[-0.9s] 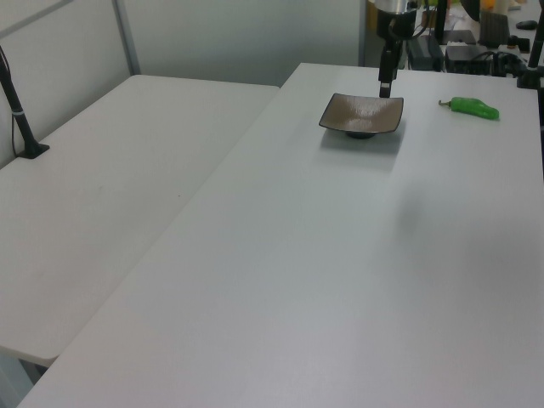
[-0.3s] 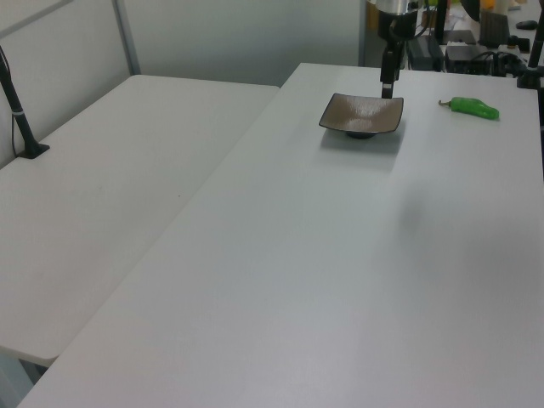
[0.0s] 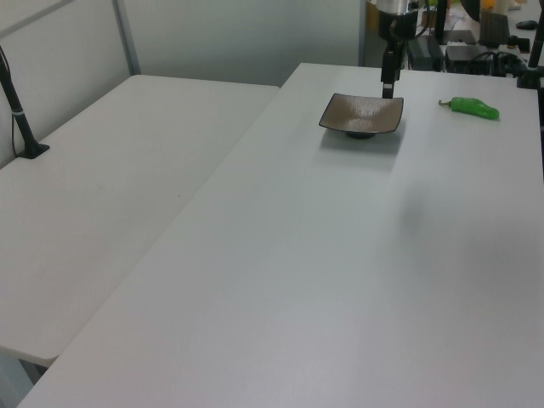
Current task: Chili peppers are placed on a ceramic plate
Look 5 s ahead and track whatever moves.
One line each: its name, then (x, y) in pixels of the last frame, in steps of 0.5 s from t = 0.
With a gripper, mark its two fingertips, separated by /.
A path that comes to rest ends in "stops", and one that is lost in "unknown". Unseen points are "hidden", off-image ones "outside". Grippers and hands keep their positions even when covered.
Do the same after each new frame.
green chili pepper: (473, 108) (473, 108) (473, 108) (473, 108) (473, 108) (473, 108) (473, 108) (471, 108) (458, 106) (425, 95) (395, 92)
gripper: (395, 82)/(388, 99) (401, 71)/(395, 91) (415, 58)/(409, 79) (438, 53)/(428, 72) (447, 64)/(435, 84) (464, 74)/(452, 93) (474, 87)/(462, 106) (474, 101)/(465, 114) (462, 105)/(456, 112) (419, 91)/(412, 95) (396, 92)/(387, 94)

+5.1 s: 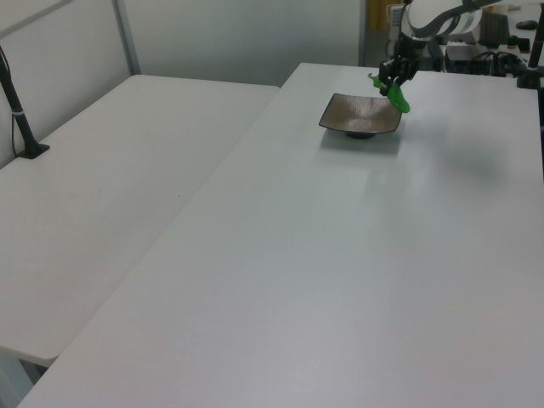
green chili pepper: (392, 94) (368, 112) (360, 117) stops
gripper: (393, 93)/(384, 95) (375, 97)/(356, 97) (376, 93)/(351, 93) (381, 101)/(359, 109) (398, 97)/(381, 110) (406, 100)/(394, 116) (407, 98)/(398, 117) (403, 105)/(394, 125) (395, 102)/(385, 121) (395, 99)/(383, 118) (396, 97)/(383, 116)

